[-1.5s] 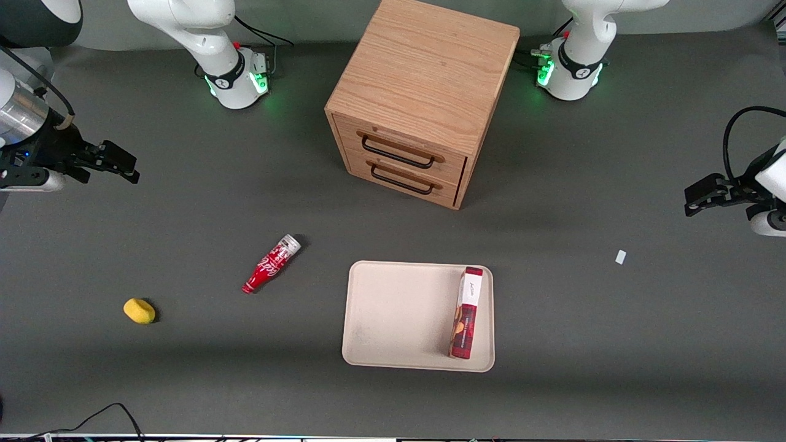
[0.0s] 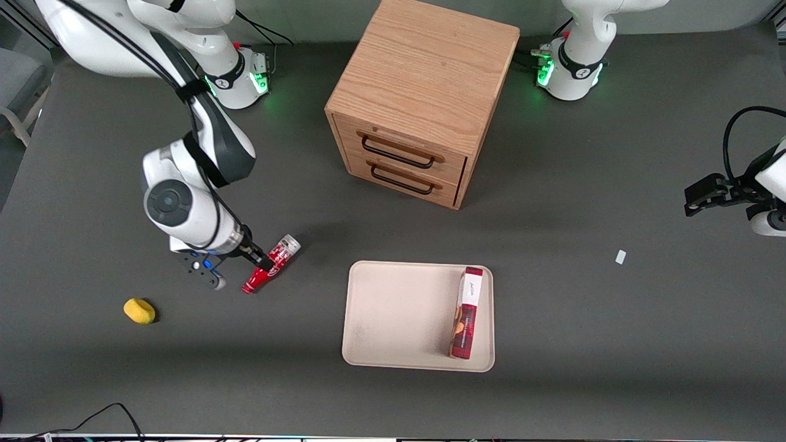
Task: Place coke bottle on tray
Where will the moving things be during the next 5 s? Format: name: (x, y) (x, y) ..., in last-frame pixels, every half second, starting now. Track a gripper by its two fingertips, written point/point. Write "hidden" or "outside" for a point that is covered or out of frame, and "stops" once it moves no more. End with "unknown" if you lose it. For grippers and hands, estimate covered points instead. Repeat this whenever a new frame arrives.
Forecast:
red coke bottle: (273, 263) (273, 263) (273, 263) (272, 264) (271, 274) (284, 295) (332, 305) (360, 312) (364, 313) (380, 311) (398, 311)
gripper: (244, 242)/(270, 264) (262, 247)/(284, 269) (265, 247)/(286, 268) (271, 253)/(284, 265) (268, 265)/(283, 277) (278, 288)/(300, 292) (341, 295)/(362, 293) (351, 303)/(370, 301) (354, 305)/(375, 304) (350, 308)/(382, 306) (302, 313)/(338, 314)

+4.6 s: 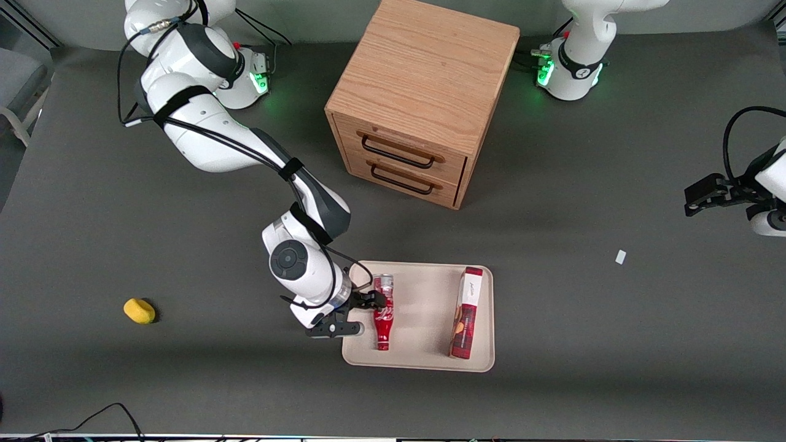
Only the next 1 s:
red coke bottle: (383, 311) (403, 311) (421, 311)
gripper: (348, 310)/(380, 308) (275, 312)/(313, 313) (162, 267)/(203, 267)

